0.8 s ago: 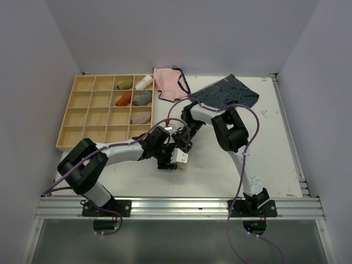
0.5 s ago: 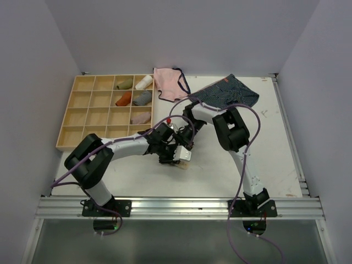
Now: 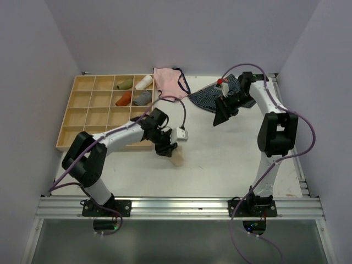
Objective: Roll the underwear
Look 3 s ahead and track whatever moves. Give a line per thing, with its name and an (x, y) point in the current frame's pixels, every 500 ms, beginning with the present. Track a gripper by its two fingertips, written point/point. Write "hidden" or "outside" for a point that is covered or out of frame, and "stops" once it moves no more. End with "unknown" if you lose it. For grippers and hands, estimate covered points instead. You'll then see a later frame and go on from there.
beige rolled underwear: (176, 157) (123, 89) (122, 112) (120, 116) stops
robot's left gripper: (170, 149)/(171, 155) (113, 88)/(118, 91) (113, 111)/(117, 115) (119, 116)/(122, 119) (119, 118)/(122, 121) (118, 118)/(124, 122) (114, 93)/(126, 104)
robot's right gripper: (213, 125)/(219, 121) (215, 132)/(224, 127) (215, 132)/(225, 128) (215, 133)/(225, 128) (215, 133)/(225, 128) (215, 133)/(225, 129) (219, 128)/(230, 121)

